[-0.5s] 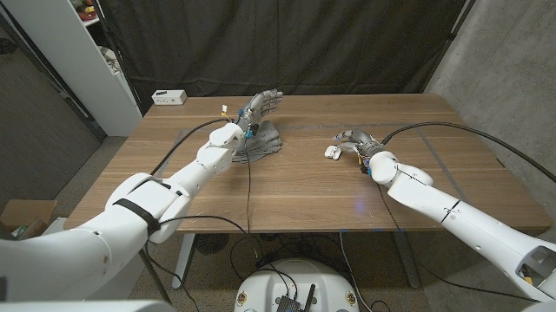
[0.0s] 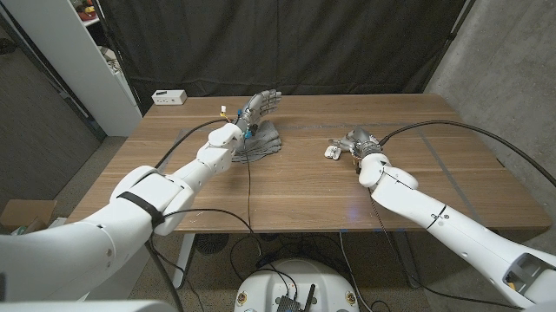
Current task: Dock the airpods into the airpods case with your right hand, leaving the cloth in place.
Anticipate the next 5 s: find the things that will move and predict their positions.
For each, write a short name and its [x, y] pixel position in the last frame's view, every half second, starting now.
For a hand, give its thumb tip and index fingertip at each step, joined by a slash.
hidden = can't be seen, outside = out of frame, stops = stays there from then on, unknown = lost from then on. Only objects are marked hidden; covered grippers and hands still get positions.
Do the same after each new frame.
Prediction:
left robot hand: [268, 94]/[281, 94] [264, 93]/[278, 94] [261, 93]/[275, 94] [259, 93]/[273, 94] [258, 93]/[272, 94] [257, 94]/[272, 95] [256, 94]/[271, 95] [256, 95]/[270, 96] [253, 94]/[268, 93] [250, 91]/[265, 89] [246, 88]/[261, 84]
right robot hand: [336, 145]/[329, 140] [336, 146]/[329, 142] [336, 146]/[329, 144] [336, 147]/[329, 145] [335, 149]/[329, 146] [334, 151]/[329, 148] [334, 152]/[328, 148] [333, 152]/[327, 149] [336, 147]/[330, 142] [341, 137]/[336, 129] [346, 127]/[341, 117]

